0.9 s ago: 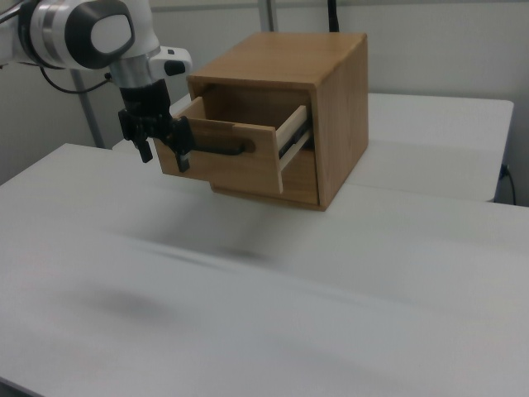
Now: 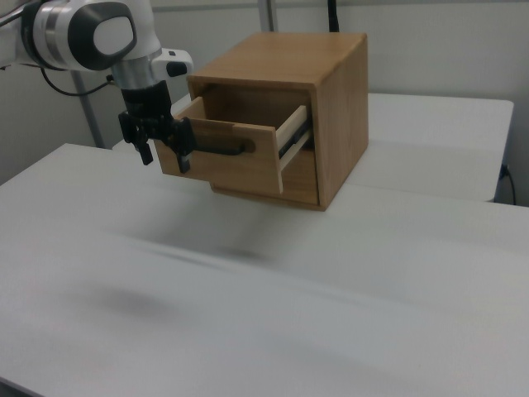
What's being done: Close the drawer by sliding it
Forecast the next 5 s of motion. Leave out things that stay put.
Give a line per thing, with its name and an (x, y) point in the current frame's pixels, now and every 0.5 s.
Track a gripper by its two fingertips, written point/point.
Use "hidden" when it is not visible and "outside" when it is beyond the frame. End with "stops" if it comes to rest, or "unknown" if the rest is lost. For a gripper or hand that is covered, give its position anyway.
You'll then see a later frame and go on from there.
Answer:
wooden drawer with black handle: (233, 141) (233, 141) (234, 139) (237, 135) (240, 131) (245, 124) (250, 117) (253, 112) stops
gripper: (186, 171)/(151, 164) (175, 177)/(167, 176) (182, 179)/(180, 179) (204, 170)/(203, 170) (224, 152)/(223, 152) (248, 125)/(248, 125) (253, 123)/(253, 123) (240, 132)/(240, 132) (199, 153)/(198, 153) (171, 156)/(163, 154) (181, 158)/(153, 153)

